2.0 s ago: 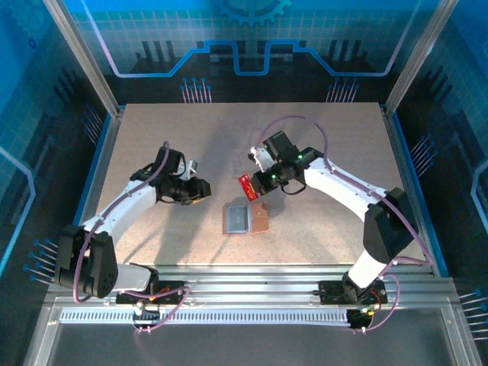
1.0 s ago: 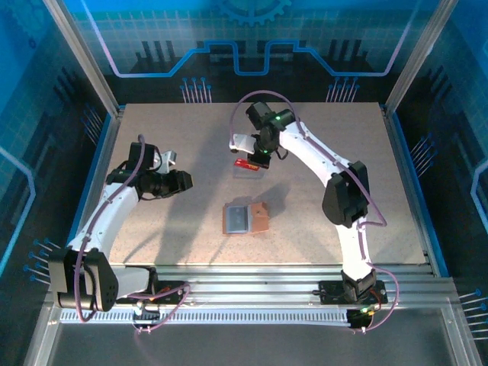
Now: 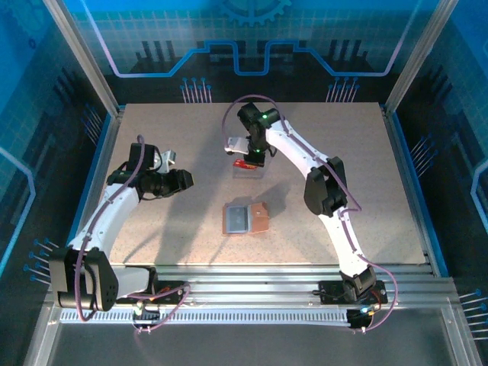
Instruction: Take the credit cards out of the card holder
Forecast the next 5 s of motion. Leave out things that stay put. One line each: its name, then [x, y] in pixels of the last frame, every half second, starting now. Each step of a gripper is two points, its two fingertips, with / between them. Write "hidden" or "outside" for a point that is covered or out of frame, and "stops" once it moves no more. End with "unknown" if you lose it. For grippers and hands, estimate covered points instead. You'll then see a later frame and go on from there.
red credit card: [245, 165] [248, 168] [252, 173] [252, 175] [251, 176] [251, 177] [251, 175] [251, 173] [251, 174] [250, 173] hidden
robot's left gripper: [185, 186]/[193, 183] [185, 186]/[193, 183] [186, 187]/[194, 183] [186, 188]/[194, 184] [187, 189]/[195, 185] [187, 189]/[195, 185] [187, 189]/[195, 185] [187, 188]/[195, 184] [187, 188]/[195, 184] [188, 188]/[196, 184] [194, 190]/[202, 185]
robot's right gripper: [249, 163]/[249, 163] [252, 167]/[252, 167] [255, 171]/[255, 171] [255, 174]/[255, 173] [255, 172]/[255, 170] [254, 177]/[254, 169] [253, 175]/[253, 166] [251, 163]/[252, 155] [250, 166]/[250, 157] [249, 163]/[249, 153] [239, 169]/[240, 158]

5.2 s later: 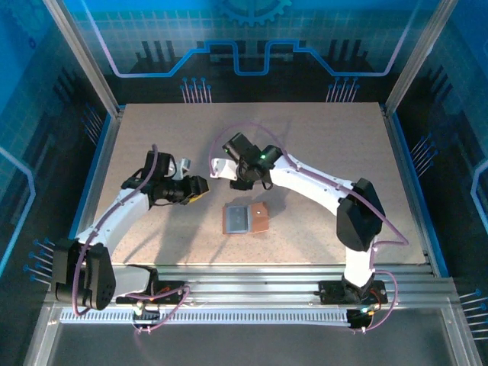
robot's left gripper: [202, 194]/[209, 189] [217, 211]/[223, 207] [224, 220]/[224, 220] [225, 223]/[225, 223] [223, 226]/[223, 226] [223, 225]/[223, 225] [231, 216]/[231, 216] [231, 220]/[231, 220] stops
robot's right gripper: [236, 183]/[237, 172] [233, 202]/[239, 194] [230, 215]/[234, 214] [234, 214]/[238, 214] [235, 219]/[241, 219] stops

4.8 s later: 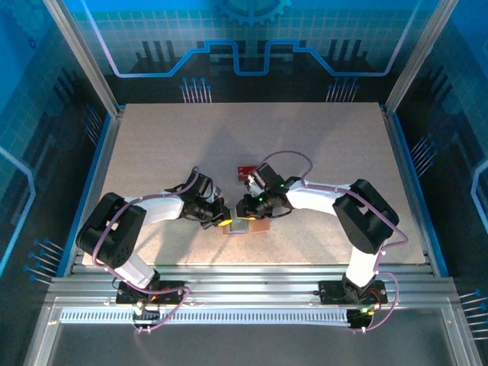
robot's left gripper: [231, 221]/[231, 221] [231, 221]/[231, 221] [231, 221]/[231, 221] [231, 220]/[231, 219] [234, 217]/[234, 216] [245, 213]/[246, 213] [261, 217]/[261, 217] [263, 220]/[264, 220] [265, 213]/[265, 213] [246, 212]/[247, 212] [237, 216]/[237, 216]
robot's right gripper: [238, 216]/[243, 217] [242, 220]/[248, 221] [245, 220]/[251, 221] [246, 221]/[250, 222] [246, 216]/[252, 217] [257, 210]/[263, 211] [272, 217]/[277, 218] [274, 218]/[277, 218] [270, 213]/[275, 213] [255, 205]/[259, 206] [245, 211]/[249, 211]

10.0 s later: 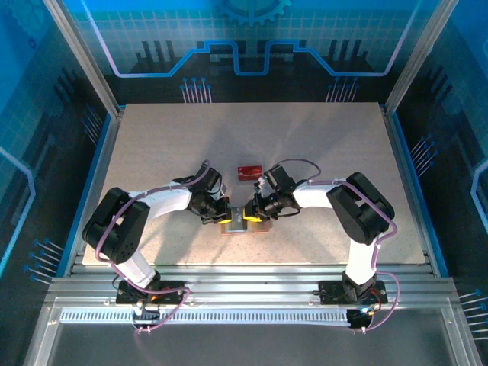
black credit card: [239, 219] [239, 219] [243, 218] [249, 218] [252, 219] [252, 218] [252, 216] [252, 207] [249, 189] [246, 171] [247, 159]
robot's left gripper: [229, 220]/[229, 220] [230, 220]/[230, 220] [230, 220]/[230, 220] [230, 220]/[230, 220] [230, 220]/[230, 220] [230, 220]/[230, 220] [229, 220]/[229, 220] [226, 210]/[227, 210] [220, 209]/[221, 209] [215, 209]/[217, 208] [205, 211]/[207, 210]
robot's right gripper: [244, 217]/[247, 218] [244, 217]/[246, 218] [250, 217]/[250, 217] [256, 216]/[256, 216] [260, 217]/[260, 217] [256, 214]/[257, 215] [254, 213]/[255, 213] [256, 208]/[256, 208] [252, 189]/[252, 189] [250, 170]/[250, 170] [248, 157]/[248, 157]

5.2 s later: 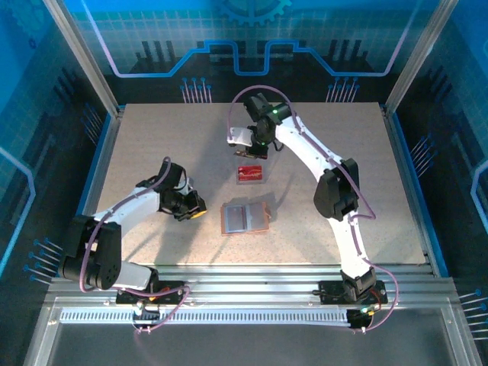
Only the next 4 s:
black credit card: [247, 155] [251, 160] [252, 163] stops
robot's left gripper: [203, 212]/[205, 211] [201, 213]/[204, 211] [201, 214]/[204, 213] [201, 214]/[204, 212] [209, 211]/[211, 209] [223, 217]/[224, 217] [224, 223]/[224, 222] stops
robot's right gripper: [249, 153]/[249, 153] [253, 159]/[253, 159] [255, 164]/[255, 162] [252, 158]/[252, 152] [247, 159]/[252, 152] [248, 195]/[250, 195] [233, 212]/[235, 213] [233, 216]/[237, 217] [234, 219]/[239, 219]

